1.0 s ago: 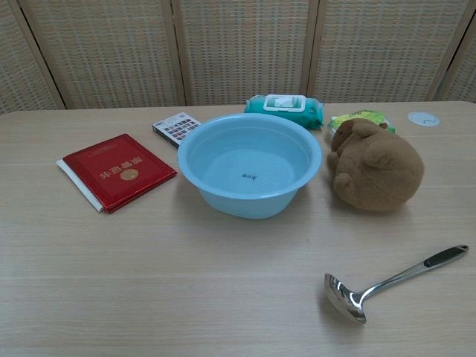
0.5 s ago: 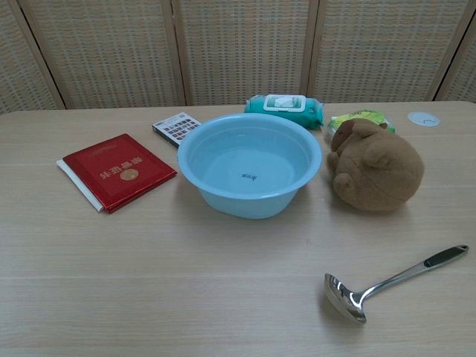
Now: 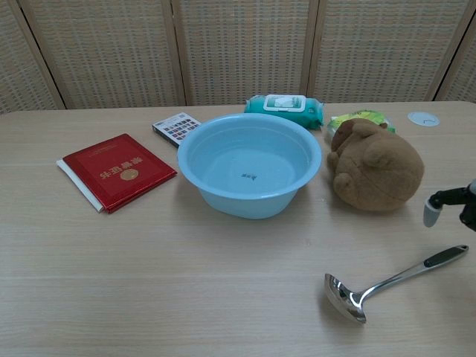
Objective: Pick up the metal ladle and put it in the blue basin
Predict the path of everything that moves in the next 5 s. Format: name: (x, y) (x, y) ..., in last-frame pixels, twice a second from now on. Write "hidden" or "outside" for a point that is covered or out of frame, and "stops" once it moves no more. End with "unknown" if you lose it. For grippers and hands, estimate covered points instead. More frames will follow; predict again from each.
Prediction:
metal ladle: (383, 285) (383, 285) (383, 285) (383, 285) (384, 286) (387, 295) (368, 246) (333, 172) (293, 111) (265, 117) (263, 134)
robot's right hand: outside (459, 249) (447, 255) (450, 258) (447, 251) (455, 233) (458, 191) (419, 108) (369, 47) (326, 49) (311, 65)

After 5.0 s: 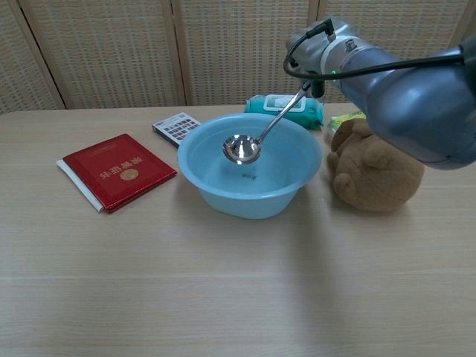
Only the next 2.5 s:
metal ladle: (263, 134) (263, 144) (265, 156) (262, 169) (261, 160) (262, 137)
robot's right hand: (311, 65) (299, 74) (299, 94) (302, 117) (308, 100) (317, 68)

